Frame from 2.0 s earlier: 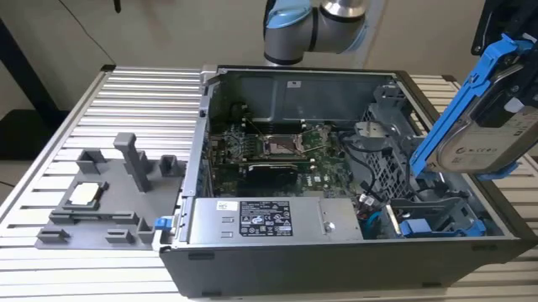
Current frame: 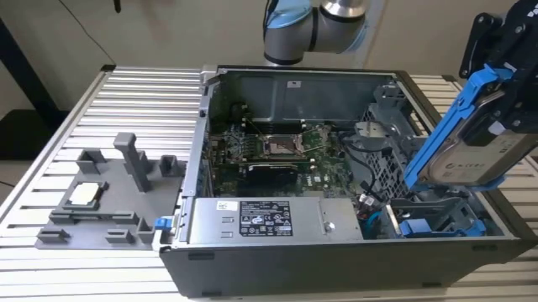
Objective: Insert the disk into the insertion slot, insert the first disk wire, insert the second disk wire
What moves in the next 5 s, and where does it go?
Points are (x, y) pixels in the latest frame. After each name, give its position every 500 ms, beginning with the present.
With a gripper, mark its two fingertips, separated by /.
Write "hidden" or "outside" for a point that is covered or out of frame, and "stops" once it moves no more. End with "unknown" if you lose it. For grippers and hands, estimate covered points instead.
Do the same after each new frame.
hard disk in blue caddy: (486, 135) (482, 140) (477, 146) (473, 152) (468, 158) (465, 162) (462, 166) (459, 170) (456, 174) (453, 178) (450, 182)
gripper: (460, 127)/(473, 143) (457, 133)/(470, 148) (455, 138)/(467, 154) (452, 144)/(464, 159) (449, 149)/(460, 164) (446, 153)/(458, 168) (443, 157)/(454, 173) (441, 162)/(452, 177) (440, 166)/(451, 181) (439, 169)/(450, 185) (437, 174)/(447, 189)

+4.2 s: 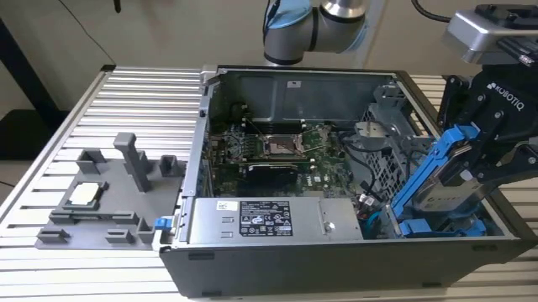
hard disk in blue caddy: (455, 176) (452, 180) (449, 184) (446, 188) (442, 192) (439, 195) (438, 197) (436, 199) (429, 208) (414, 227) (414, 227)
gripper: (440, 167)/(451, 182) (438, 171)/(449, 187) (435, 176)/(446, 191) (432, 180)/(442, 195) (429, 184)/(439, 199) (426, 187)/(435, 202) (423, 188)/(432, 203) (423, 188)/(432, 203) (422, 186)/(434, 205) (422, 183)/(436, 206) (426, 176)/(441, 199)

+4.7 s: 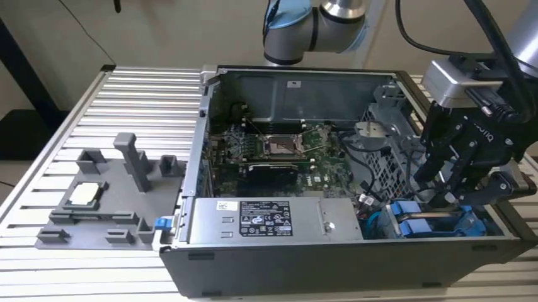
gripper: (423, 180)/(438, 204) (427, 173)/(443, 197) (429, 168)/(444, 192) (433, 162)/(447, 185) (436, 157)/(450, 181) (441, 157)/(455, 181) (447, 156)/(461, 179) (453, 153)/(467, 177) stops

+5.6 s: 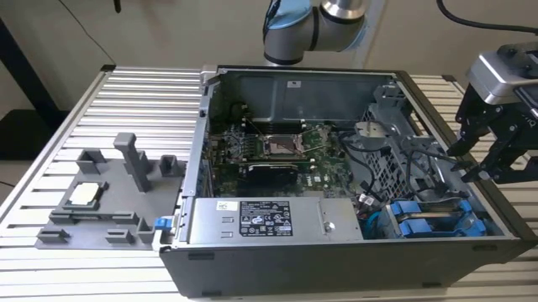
gripper: (455, 153)/(470, 176) (456, 155)/(468, 175) (459, 161)/(464, 169) (459, 162)/(463, 168) (459, 162)/(463, 168) (459, 162)/(463, 168) (460, 165)/(463, 171) (462, 171)/(466, 177) (460, 174)/(464, 180) (456, 178)/(460, 183) (452, 181)/(456, 187)

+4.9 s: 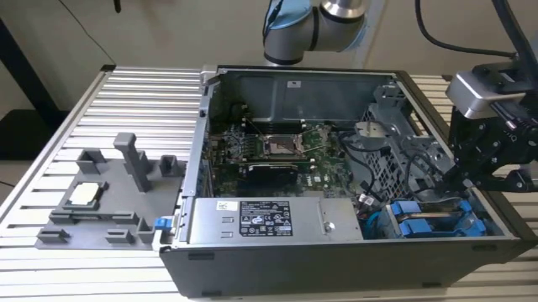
gripper: (452, 180)/(456, 186) (451, 183)/(455, 189) (451, 185)/(455, 191) (451, 185)/(455, 191) (452, 187)/(456, 193) (451, 190)/(455, 196) (450, 192)/(453, 198) stops

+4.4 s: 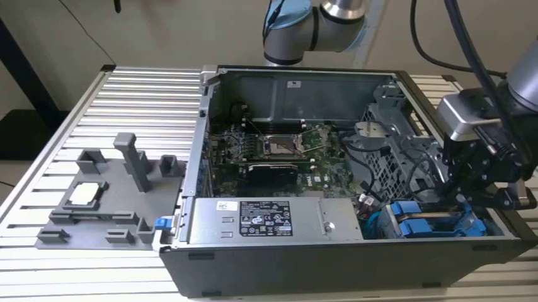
gripper: (447, 194)/(451, 200) (448, 195)/(451, 201) (447, 196)/(451, 201) (446, 198)/(449, 203) (445, 198)/(449, 204) (444, 196)/(450, 206) (450, 189)/(457, 199) (459, 179)/(466, 189) (464, 173)/(472, 183) (463, 172)/(471, 182) (459, 167)/(467, 178)

